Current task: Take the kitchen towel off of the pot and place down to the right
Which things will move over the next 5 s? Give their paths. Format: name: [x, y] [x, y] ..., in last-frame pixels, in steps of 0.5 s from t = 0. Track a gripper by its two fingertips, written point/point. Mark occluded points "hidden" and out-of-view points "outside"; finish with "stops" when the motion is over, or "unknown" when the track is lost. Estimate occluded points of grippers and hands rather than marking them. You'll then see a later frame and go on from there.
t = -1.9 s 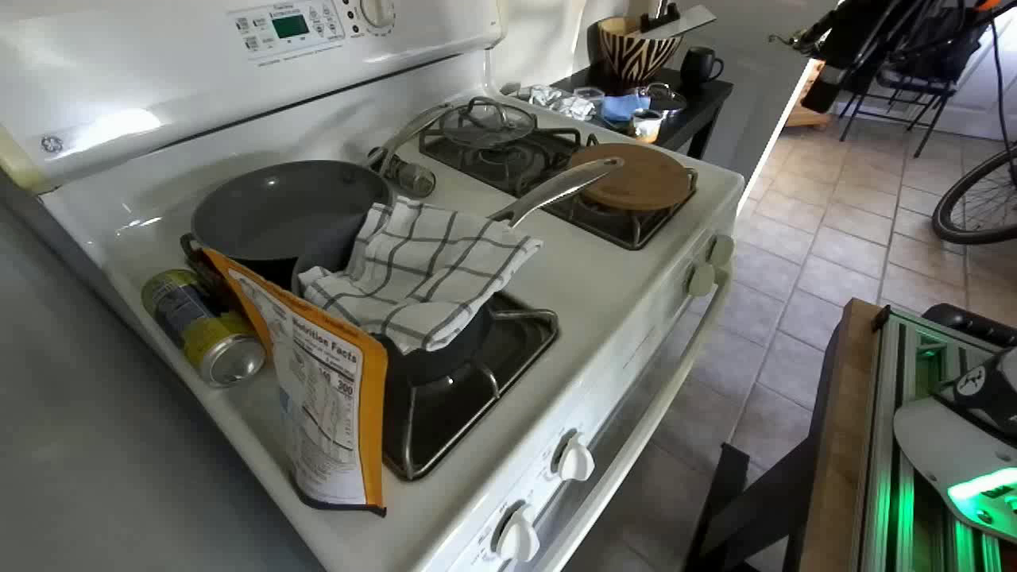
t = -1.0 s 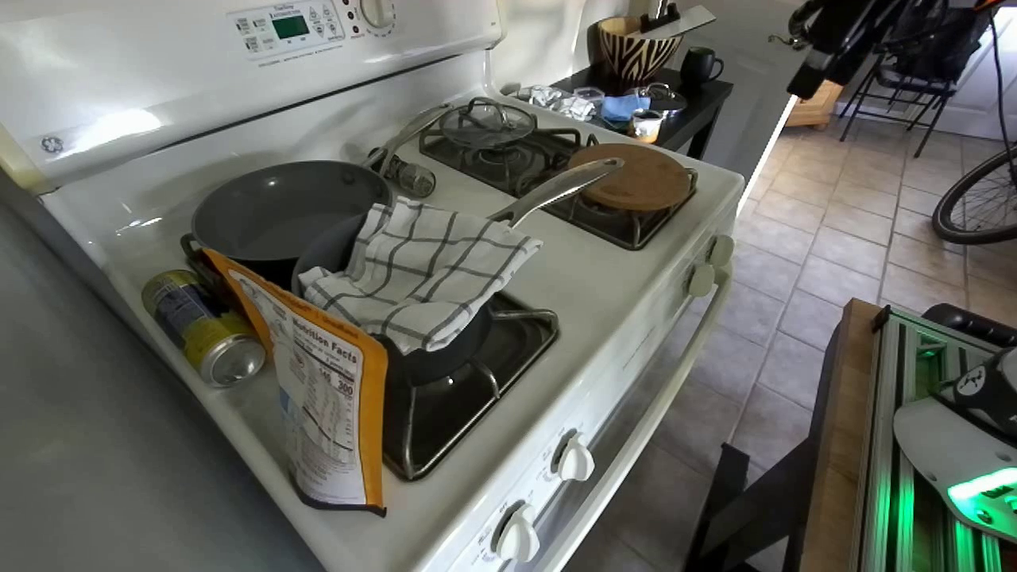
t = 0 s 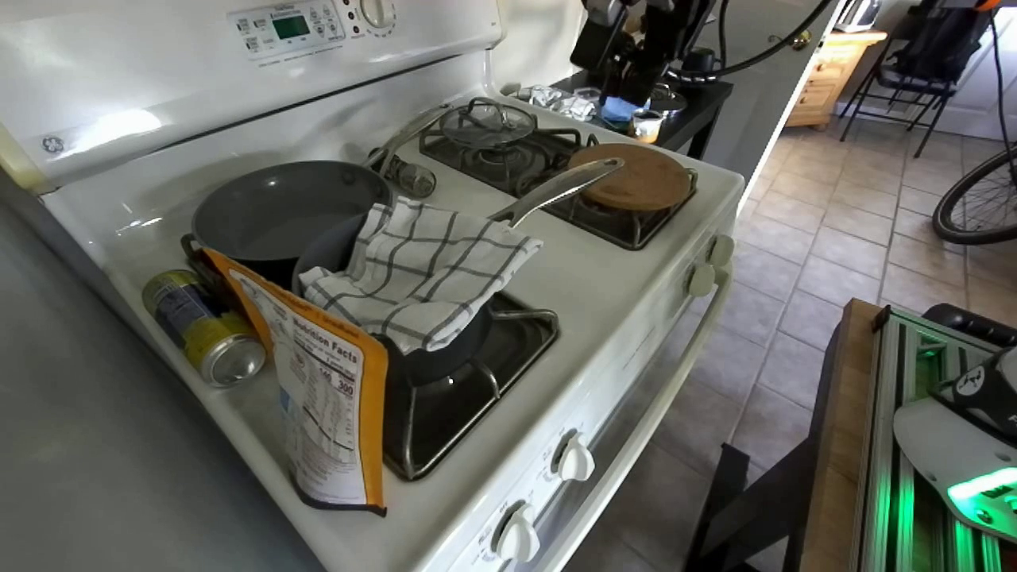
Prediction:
white checked kitchen towel: [420, 273] [420, 273] [420, 273] [420, 273] [420, 273] [420, 273] [420, 273] [420, 272] [418, 262] [431, 188] [503, 78]
gripper: [628, 104]/[584, 74] [613, 148]/[552, 117] [596, 188]/[511, 150] [608, 229]/[528, 198] [585, 234]/[511, 209] [554, 252]/[481, 224] [536, 263]/[470, 237] [501, 263]/[479, 255] [485, 247]/[480, 245] [456, 140]/[450, 137] outside

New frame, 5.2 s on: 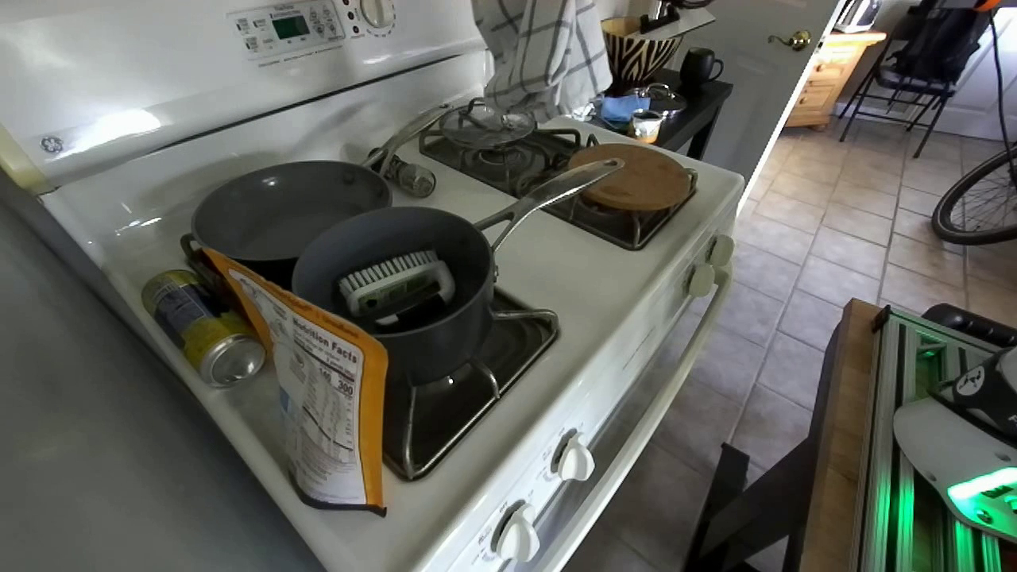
white checked kitchen towel: [537, 35] [570, 42] [583, 65] [590, 92] [597, 121] [606, 134] [615, 148] [627, 158] [642, 160] [653, 156] [658, 159]
round wooden plate: [629, 176] [629, 176] [629, 176] [629, 176] [630, 176] [633, 175] [636, 175] [638, 173] [648, 171] [660, 167] [663, 167]
gripper: outside outside [619, 14]/[616, 10] [613, 49]/[610, 45] [609, 84]/[606, 80] [623, 115]/[621, 111] [648, 112]/[645, 109] [666, 144]/[663, 142] [689, 158]/[685, 156] [708, 148]/[685, 139] [747, 131]/[684, 116]

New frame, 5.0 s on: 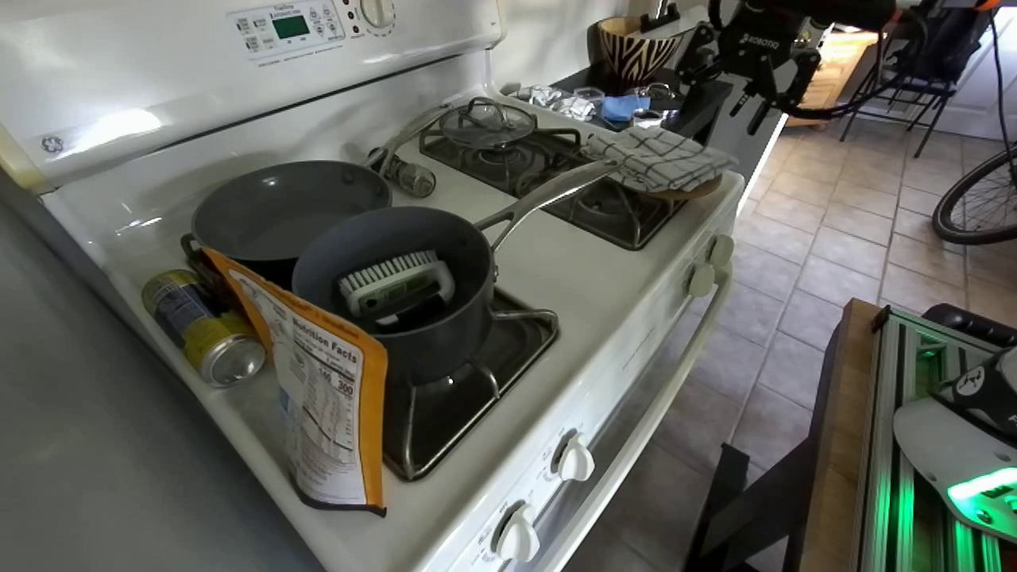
white checked kitchen towel: [658, 159] [658, 159] [658, 159] [658, 159] [658, 159] [658, 159] [658, 158] [657, 158] [656, 159] [648, 161] [635, 163]
round wooden plate: [663, 167] [663, 167] [663, 167] [663, 167] [663, 167] [663, 167] [663, 165] [662, 166] [661, 167] [654, 169] [641, 172]
gripper: [747, 131]/[684, 116] [776, 100]/[706, 86] [757, 115]/[699, 87] [798, 135]/[736, 122] [812, 139]/[753, 133] [766, 147]/[717, 140] [756, 158]/[708, 155] [754, 149]/[707, 147] [761, 149]/[714, 152] [748, 156]/[701, 161] [733, 157]/[686, 160]

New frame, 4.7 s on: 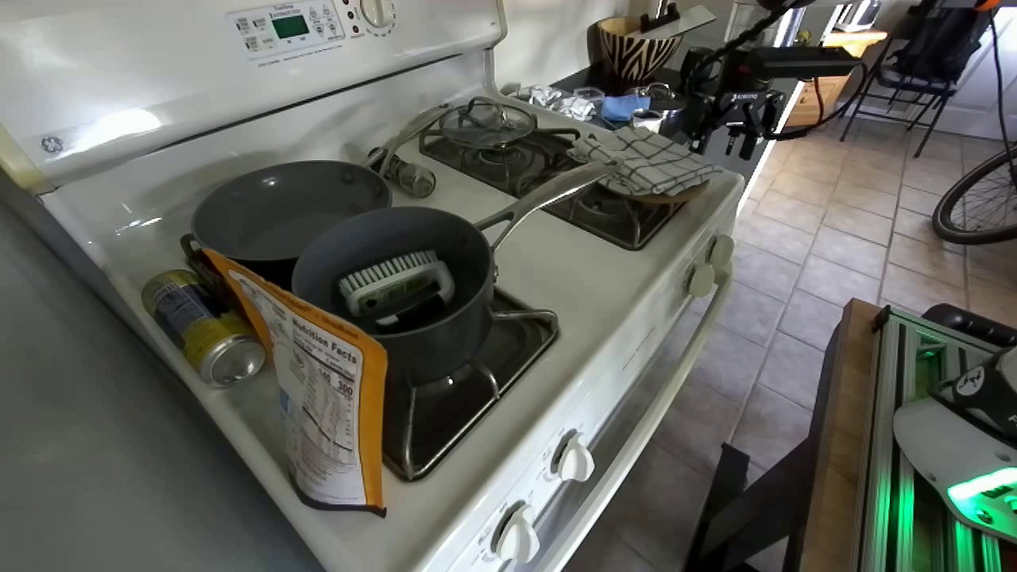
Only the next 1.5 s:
gripper: [743, 157]/[696, 161] [729, 155]/[682, 158] [726, 151]/[679, 155] [756, 88]/[706, 84]

